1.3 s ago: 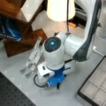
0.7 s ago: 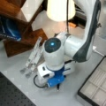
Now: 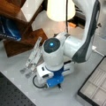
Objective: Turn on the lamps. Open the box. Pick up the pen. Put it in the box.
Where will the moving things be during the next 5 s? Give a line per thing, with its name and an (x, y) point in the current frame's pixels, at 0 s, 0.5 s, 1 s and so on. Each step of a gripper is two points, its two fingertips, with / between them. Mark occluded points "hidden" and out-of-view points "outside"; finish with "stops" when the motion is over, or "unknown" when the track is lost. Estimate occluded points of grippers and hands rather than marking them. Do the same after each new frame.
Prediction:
black pen: (57, 83) (58, 83) (60, 79) (63, 75) (66, 71) (71, 70) (79, 71) (89, 73) (101, 77) (104, 84) (104, 89)
gripper: (55, 80)/(59, 79) (57, 80)/(59, 79) (60, 75)/(62, 75) (62, 71)/(64, 71) (66, 67)/(68, 67) (71, 66)/(73, 67) (81, 67)/(83, 68) (90, 68)/(92, 70) (103, 72)/(104, 73) outside outside

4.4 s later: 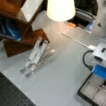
black pen: (104, 83) (104, 88) (104, 89) (104, 89) stops
gripper: outside outside outside (104, 82)/outside (99, 79)/outside (96, 74)/outside (88, 69)/(104, 79) (73, 60)/(89, 69) (57, 51)/(71, 59) (53, 48)/(65, 57) (53, 48)/(65, 57)

